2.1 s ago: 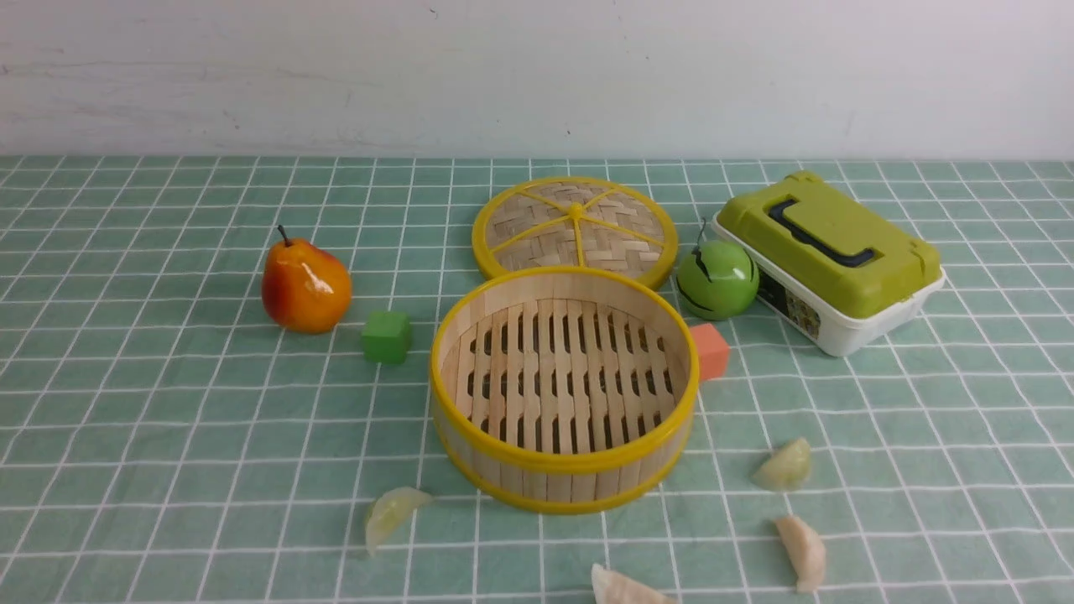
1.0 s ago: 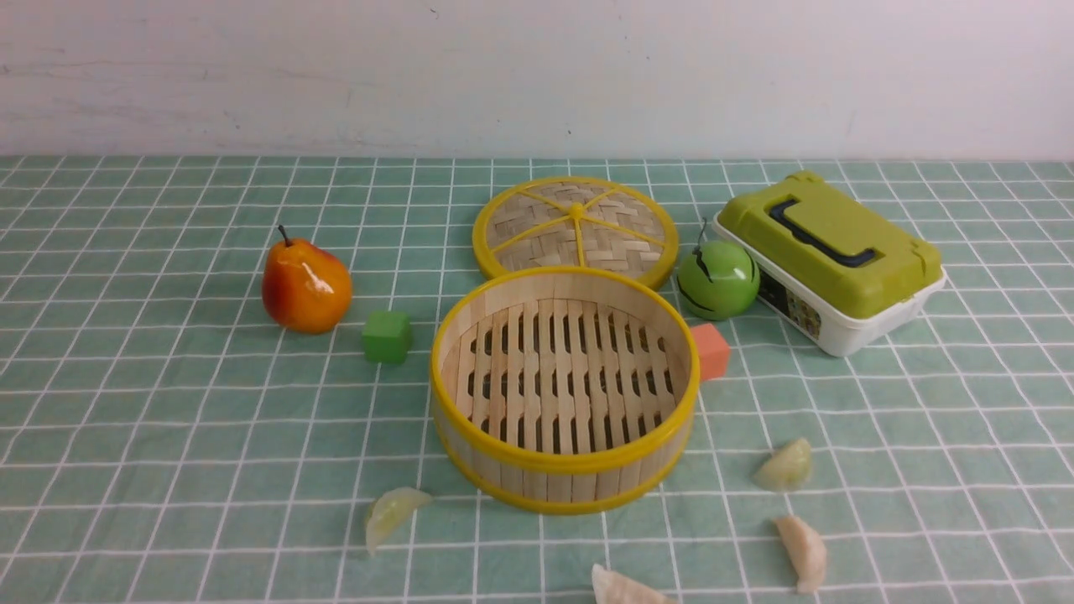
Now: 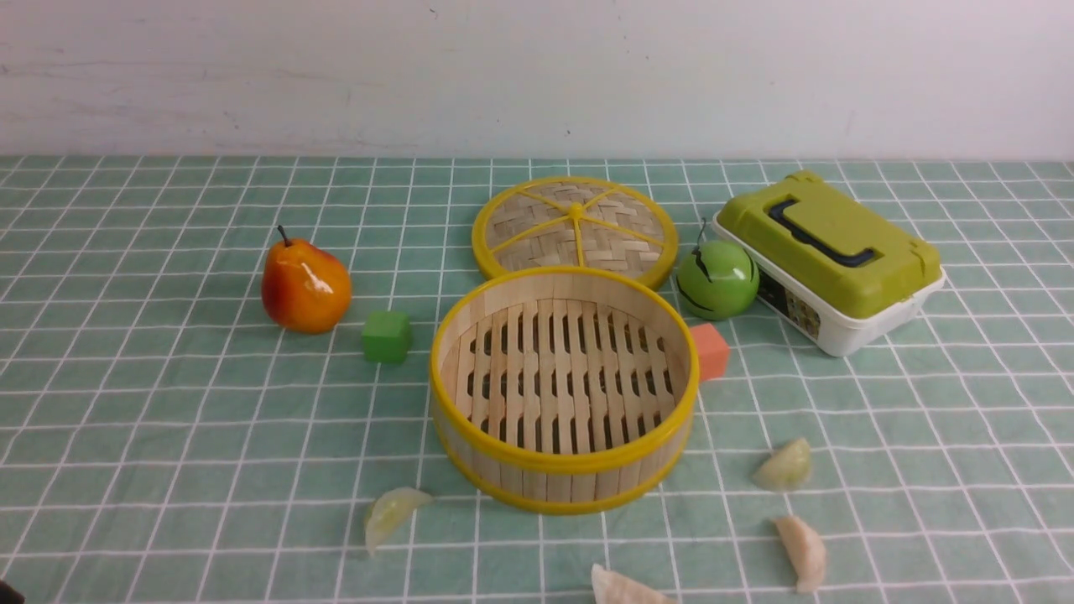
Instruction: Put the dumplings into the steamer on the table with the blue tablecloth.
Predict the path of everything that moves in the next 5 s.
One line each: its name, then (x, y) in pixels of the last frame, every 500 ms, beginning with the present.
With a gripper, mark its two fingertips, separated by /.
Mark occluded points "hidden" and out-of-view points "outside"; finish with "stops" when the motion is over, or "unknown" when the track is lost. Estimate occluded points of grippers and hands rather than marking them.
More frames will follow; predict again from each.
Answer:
pale green dumpling: (391, 515) (391, 515) (391, 515) (390, 516) (390, 516) (407, 461) (481, 400) (582, 359) (585, 358) hidden hidden
robot's left gripper: outside/(5, 602) outside (64, 470)/(67, 469) (205, 475)/(212, 477) (356, 506)/(437, 538) (392, 515)/(418, 524) (566, 308)/(595, 309) (577, 355)/(613, 355) (583, 295)/(657, 318) (616, 569)/outside (638, 602)/outside
robot's right gripper: outside outside outside (901, 540)/(901, 540) (894, 510)/(895, 510) (897, 513)/(898, 512) (891, 506)/(893, 504) (881, 523)/(885, 520) (892, 505)/(897, 501) (1030, 493)/(1037, 484) (1026, 501)/(1034, 490)

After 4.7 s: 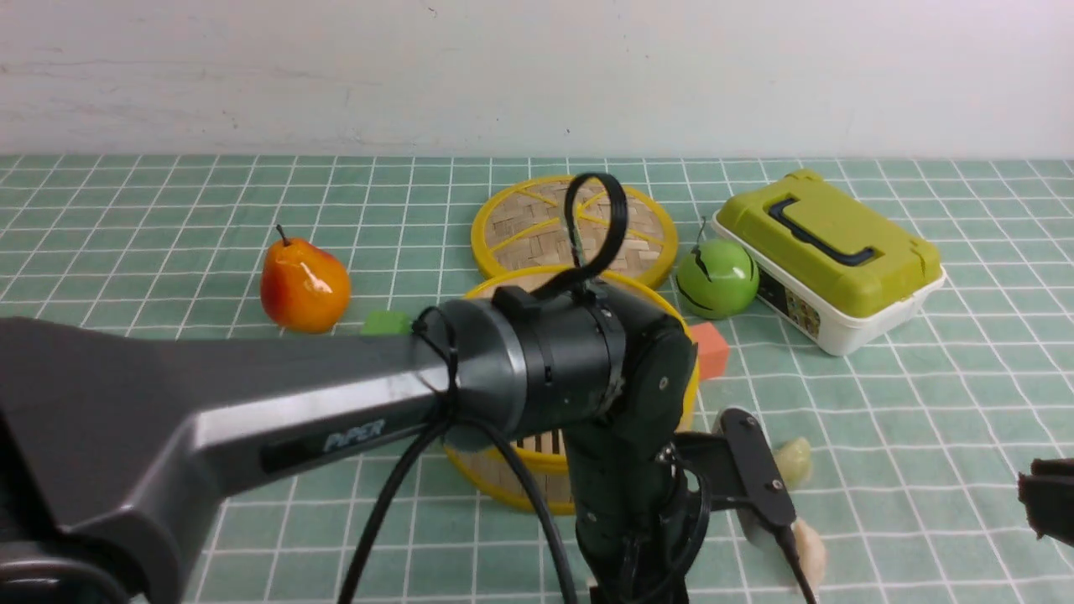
white dumpling: hidden hidden hidden (486, 358) (489, 361) (508, 367) stops
pale green dumpling: (784, 465) (784, 465) (784, 465) (784, 465) (784, 465) (785, 462) (770, 449) (661, 431) (572, 414) stops
robot's left gripper: (639, 579)/outside (627, 601)/outside (535, 324)/(574, 334) (491, 366)/(531, 370) (378, 126)/(406, 129) (86, 312)/(86, 312) outside (8, 557)/(8, 557) (2, 587)/(2, 588) outside outside
robot's right gripper: (1027, 493)/(1034, 484) (1026, 501)/(1034, 490) (984, 512)/(993, 502) (914, 489)/(925, 481) (794, 444)/(853, 437) (743, 467)/(806, 474) (781, 422)/(812, 420) (567, 382)/(594, 372) (570, 405)/(628, 380) (786, 525)/(857, 495) (769, 560)/(829, 540)

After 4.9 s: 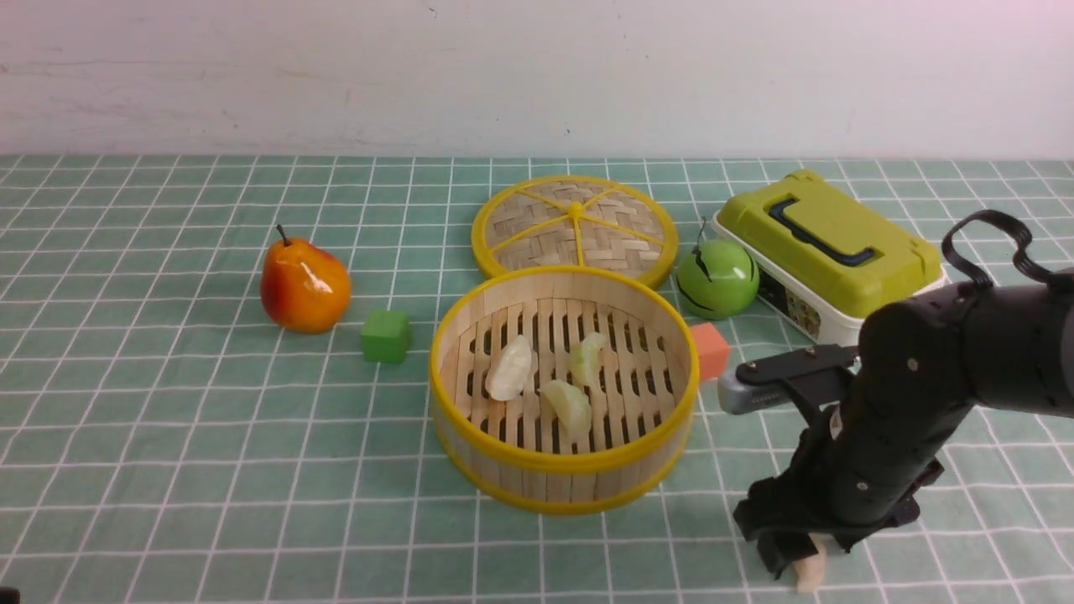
white dumpling: (804, 557) (742, 497) (680, 437) (623, 381) stops
robot's left gripper: outside outside outside/(6, 598) outside outside outside outside stops
robot's right gripper: (766, 558)/(831, 537) (757, 446)/(787, 435) (616, 379)/(643, 371) (626, 343)/(673, 326) (869, 294)/(869, 294) outside outside outside outside outside outside

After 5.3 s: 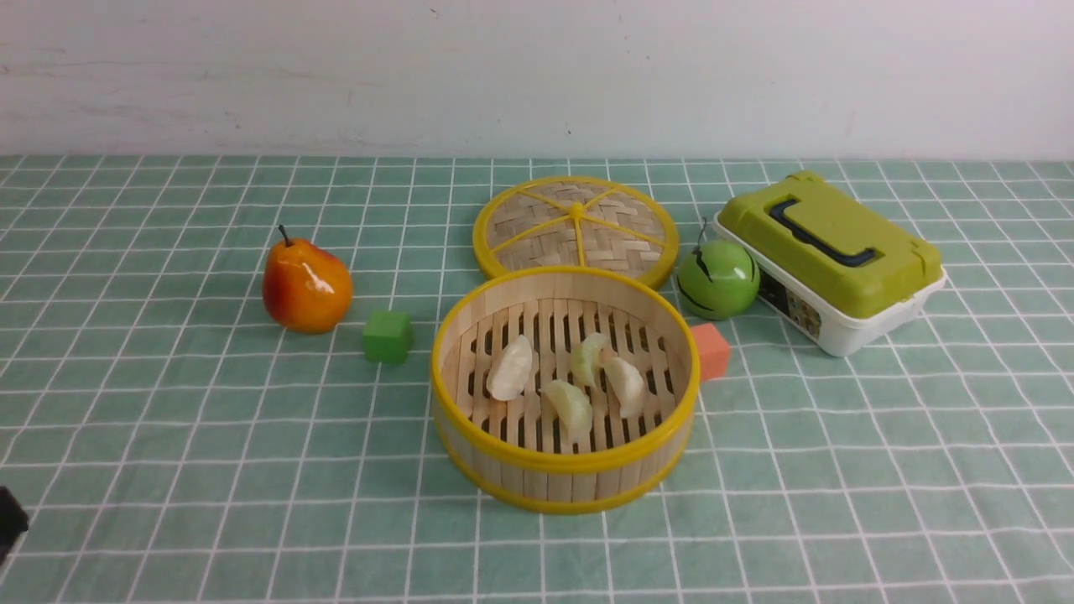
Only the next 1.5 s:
robot's left gripper: (14, 513)/(15, 513) outside outside outside

